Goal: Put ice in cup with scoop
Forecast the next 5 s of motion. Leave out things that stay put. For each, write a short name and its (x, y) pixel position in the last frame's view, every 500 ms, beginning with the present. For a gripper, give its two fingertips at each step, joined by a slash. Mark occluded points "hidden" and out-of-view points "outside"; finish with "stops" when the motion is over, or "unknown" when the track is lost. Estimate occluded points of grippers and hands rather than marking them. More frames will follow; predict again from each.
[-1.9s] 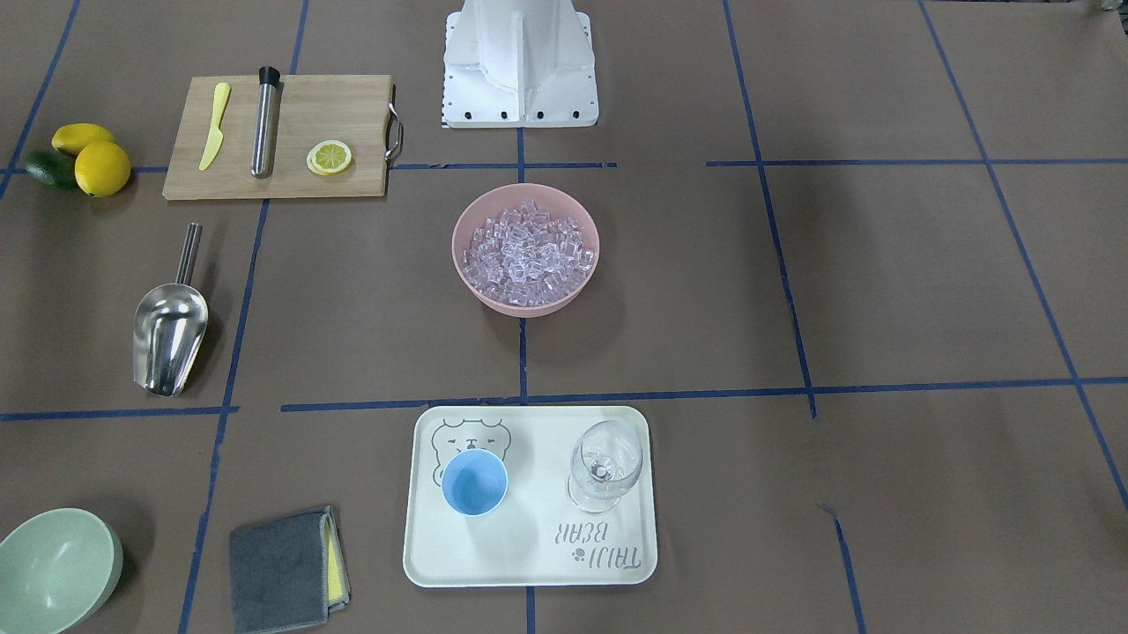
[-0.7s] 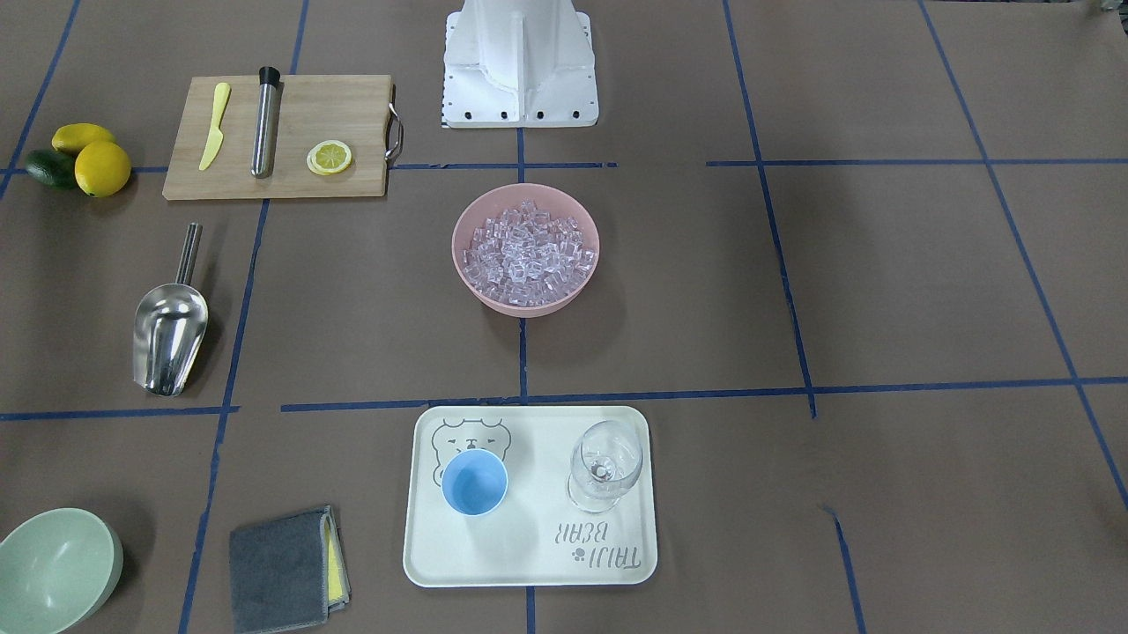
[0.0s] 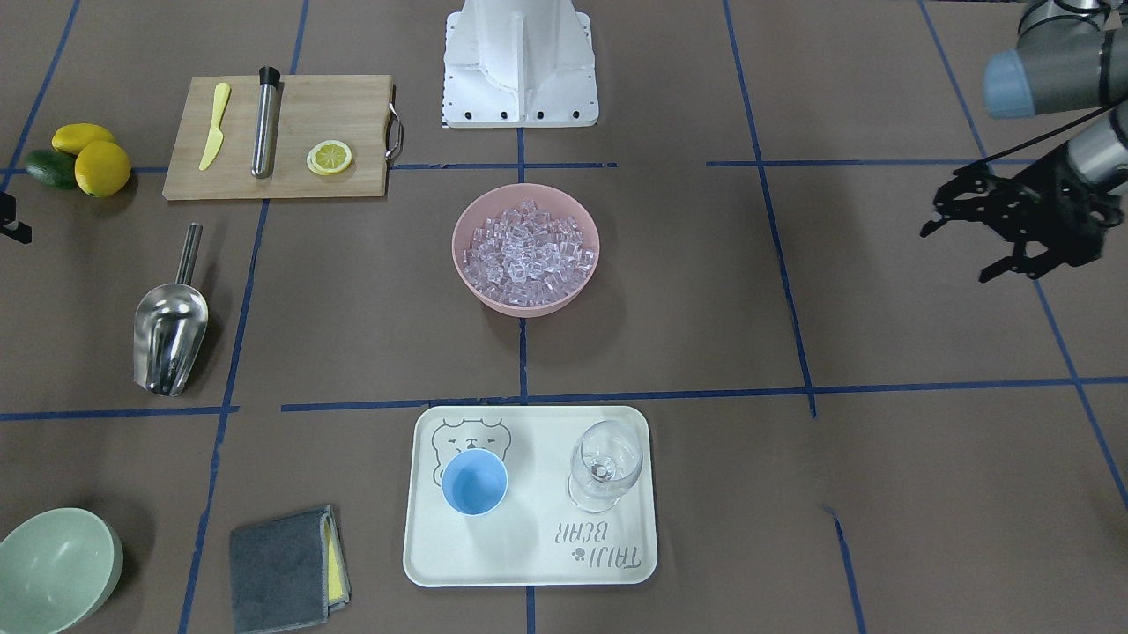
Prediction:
robot's left gripper: (971, 278)/(917, 237) (787, 275)/(743, 228) (654, 268)/(616, 220) (626, 275)/(598, 227) (618, 278)/(611, 230) (623, 285)/(614, 236) (624, 294)/(612, 243) (624, 298)/(610, 247) (619, 297)/(604, 246) stops
robot's right gripper: (25, 238)/outside (46, 224)/outside (49, 219)/outside (50, 217)/outside (63, 209)/outside (99, 185)/(32, 204) (148, 185)/(82, 196) (211, 220)/(147, 217) (232, 232)/(170, 224) (212, 235)/(153, 229) (227, 250)/(174, 245)

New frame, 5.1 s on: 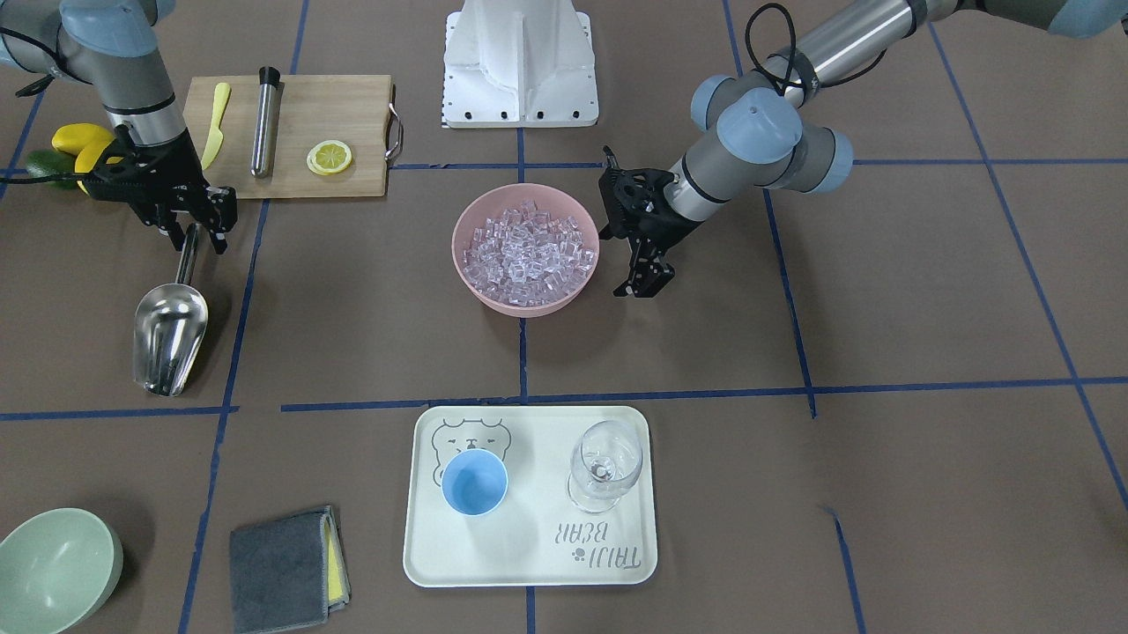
metal scoop: (173, 322) (169, 311) (171, 298) (260, 251) (336, 228) (412, 207) (474, 190) stops
robot's right gripper: (225, 251)/(175, 246) (200, 250)/(186, 248) (194, 223)/(179, 224) (249, 172)/(233, 178) (340, 132)/(325, 141) (394, 110)/(382, 121) (399, 124)/(389, 135) (392, 130)/(385, 142) (406, 136)/(401, 150) stops

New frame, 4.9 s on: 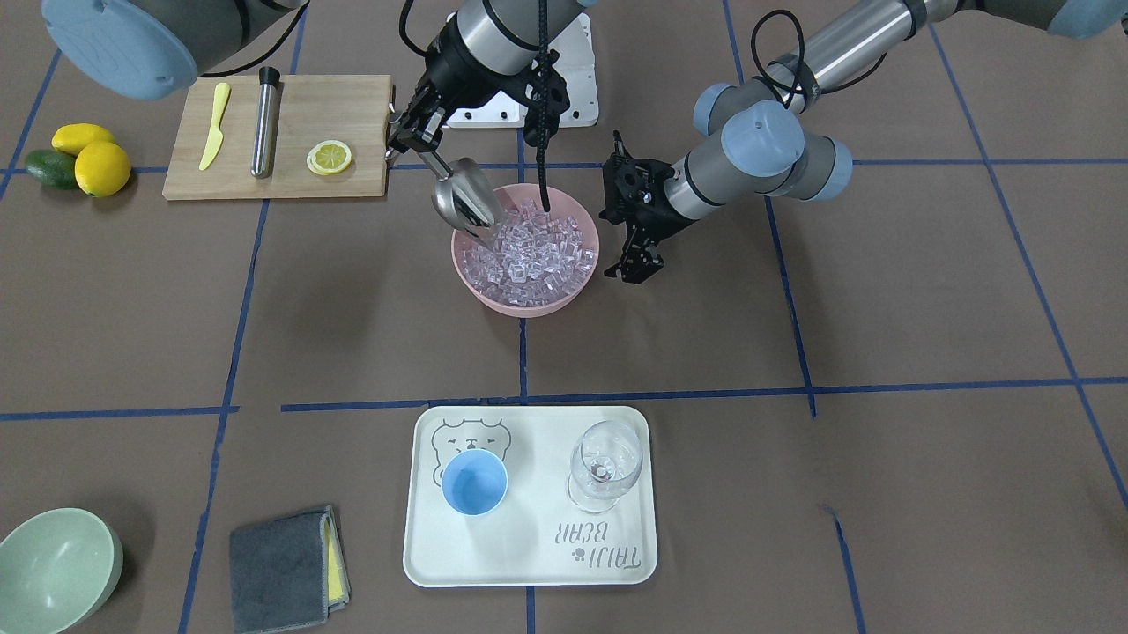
metal scoop: (463, 192) (470, 198) (476, 204) (483, 209) (487, 222) (492, 234) (495, 239) (493, 238) (488, 234) (484, 231) (473, 216)
clear ice cubes: (518, 252) (519, 253) (520, 254) (522, 255) (526, 266) (532, 272) (534, 273) (529, 269) (522, 264) (514, 258) (504, 243)
robot's right gripper: (400, 135)/(396, 148) (404, 136)/(401, 149) (409, 141)/(404, 154) (415, 145)/(407, 156) (414, 163)/(406, 174) (414, 181)/(406, 191) (415, 189)/(407, 200) (416, 191)/(407, 202) (408, 193)/(399, 203) (408, 183)/(399, 194) (396, 170)/(387, 181)

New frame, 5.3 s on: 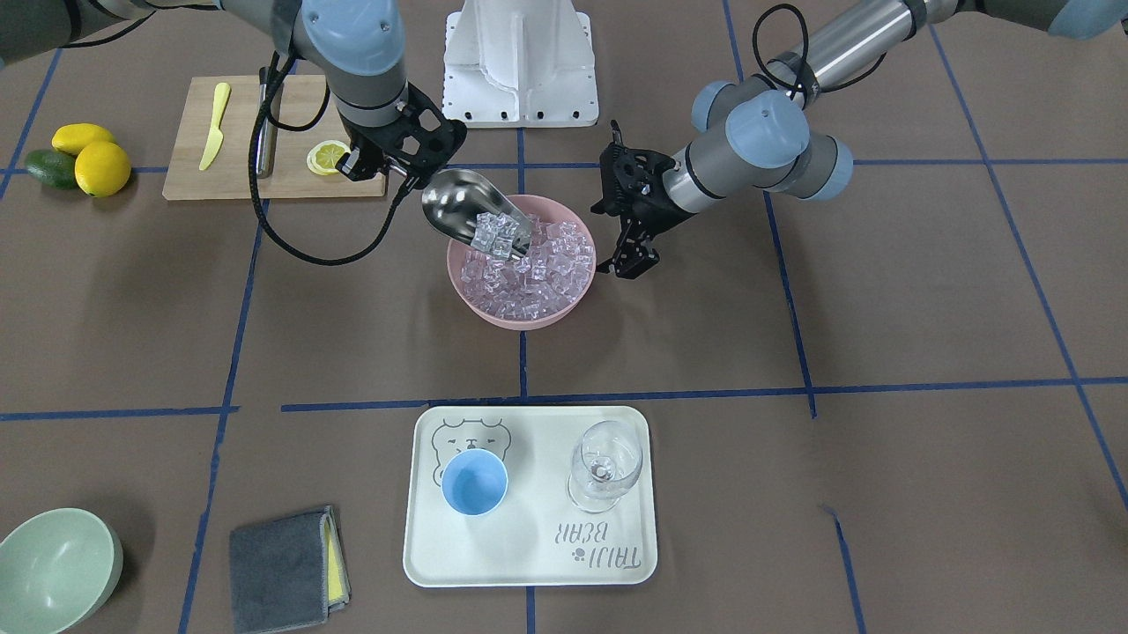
metal scoop: (467, 206) (451, 227) (435, 292) (435, 356) (450, 412) (455, 424) (457, 427) (459, 417) (461, 400) (463, 383) (466, 366)
clear ice cubes: (499, 234) (480, 260) (455, 322) (449, 382) (461, 434) (464, 445) (465, 448) (466, 440) (467, 424) (469, 409) (472, 395)
robot's right gripper: (392, 159)/(382, 170) (396, 163)/(384, 172) (392, 207)/(377, 214) (415, 265)/(398, 270) (439, 300)/(422, 304) (454, 309)/(437, 312) (455, 308)/(438, 311) (454, 295)/(436, 298) (454, 272)/(436, 275) (456, 257)/(439, 259) (459, 237)/(441, 239)

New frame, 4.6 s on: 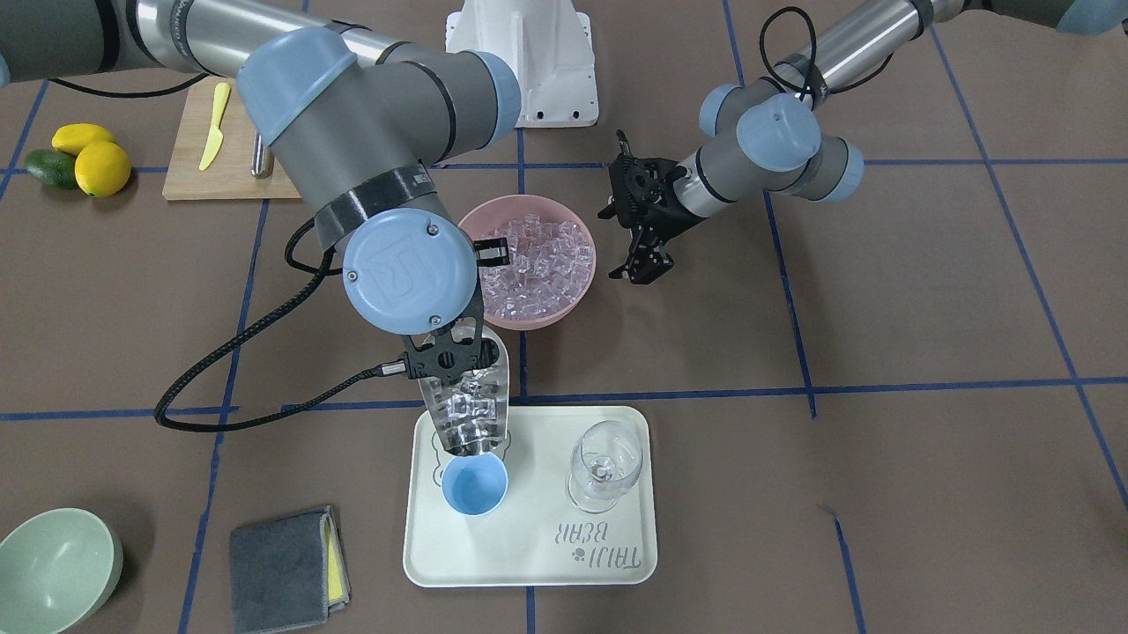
metal scoop: (463, 380) (467, 363) (461, 368) (463, 373) (466, 377) (468, 380) (465, 377) (462, 374) (368, 356) (250, 334) (134, 312)
clear ice cubes: (469, 407) (472, 393) (464, 404) (465, 413) (468, 422) (471, 434) (473, 455) (475, 476) stops
robot's left gripper: (611, 278)/(600, 223) (610, 277)/(599, 223) (608, 276)/(597, 221) (606, 273)/(596, 218) (604, 270)/(594, 215) (603, 269)/(593, 214) (602, 268)/(592, 212) (600, 266)/(590, 210) (599, 265)/(589, 210) (604, 268)/(594, 213) (640, 285)/(625, 229)
robot's right gripper: (456, 255)/(438, 258) (460, 234)/(442, 236) (457, 236)/(439, 237) (463, 249)/(444, 250) (465, 253)/(447, 254) (469, 250)/(450, 250) (465, 250)/(446, 252) (460, 244)/(442, 246) (357, 210)/(339, 212) (236, 206)/(218, 205) (177, 221)/(159, 220)

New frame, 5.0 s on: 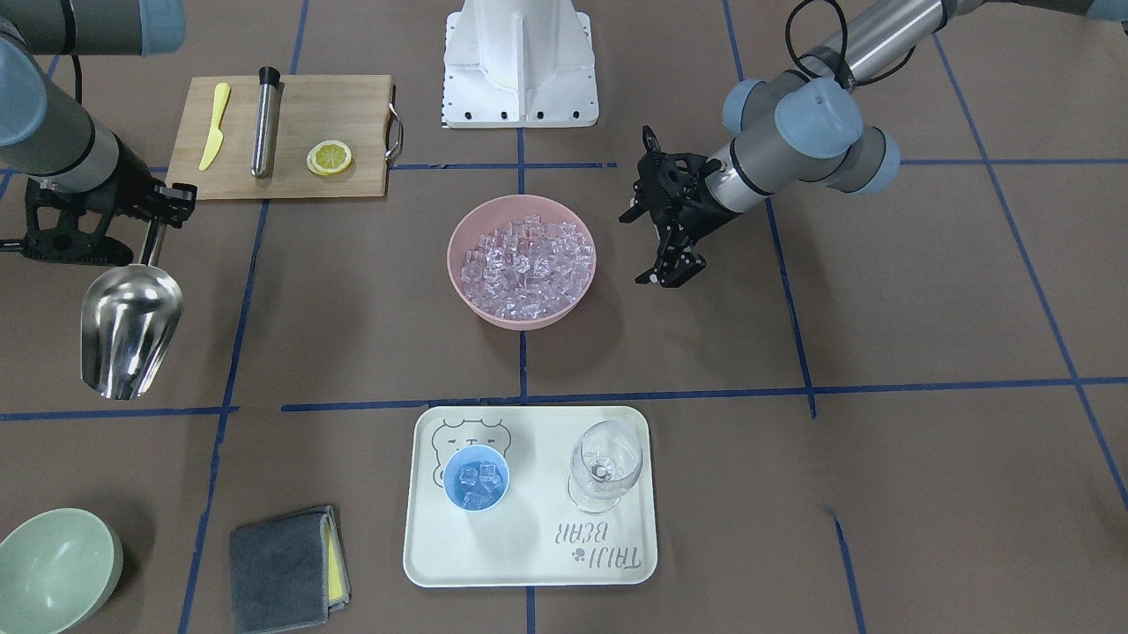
metal scoop: (134, 312) (155, 312) (176, 313) (196, 313) stops
robot's left gripper: (639, 284)/(624, 228) (683, 309)/(661, 253) (691, 314)/(667, 258) (691, 314)/(667, 258) (691, 314)/(667, 258) (697, 318)/(672, 261) (782, 361)/(741, 306) (996, 394)/(921, 358) outside/(1067, 318) outside/(1095, 257) outside/(1126, 267)
robot's right gripper: (177, 221)/(160, 220) (190, 234)/(174, 234) (215, 232)/(200, 232) (218, 228)/(203, 228) (219, 228)/(203, 228) (239, 227)/(179, 225) (237, 230)/(169, 227) (177, 264)/(103, 257) (92, 302)/(13, 293) (16, 316)/outside outside

